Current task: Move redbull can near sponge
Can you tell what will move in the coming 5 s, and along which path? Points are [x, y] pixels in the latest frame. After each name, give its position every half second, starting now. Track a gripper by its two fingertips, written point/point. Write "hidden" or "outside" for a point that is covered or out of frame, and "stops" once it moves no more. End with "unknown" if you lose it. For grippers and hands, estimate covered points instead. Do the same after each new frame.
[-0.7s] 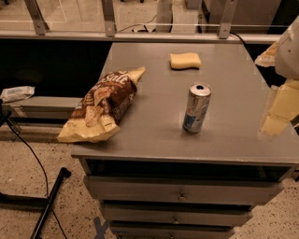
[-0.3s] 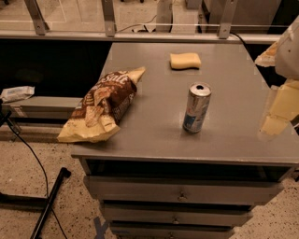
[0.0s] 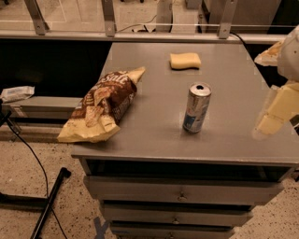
silver and blue Red Bull can: [197, 108] [197, 108] [197, 108] [197, 108] [197, 108] [197, 108] [197, 108] [194, 109] [195, 107] [199, 95] [207, 65]
robot gripper with yellow fingers: [257, 135]/[256, 61] [245, 139]/[256, 70] [225, 130]/[244, 69] [201, 118]/[225, 64] [184, 118]/[210, 70] [175, 120]/[203, 77] [173, 114]/[197, 78] [174, 105]/[187, 83] [176, 98]/[185, 83] [183, 84]/[190, 72] [193, 55]/[201, 43]

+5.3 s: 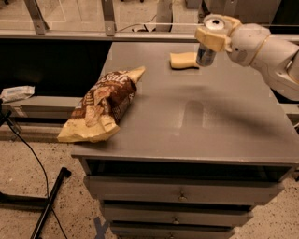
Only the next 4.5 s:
silver and blue Red Bull can: [210, 42] [210, 34] [212, 42] [212, 51] [211, 53] [211, 54] [211, 59] stops
robot gripper with yellow fingers: [197, 32]/[206, 20] [197, 21]/[207, 11] [199, 28]/[209, 21] [200, 37]/[210, 31] [200, 40]/[210, 33] [197, 41]/[214, 33] [187, 44]/[227, 32] [189, 43]/[235, 29] [200, 35]/[246, 20] [220, 20]/[270, 9]

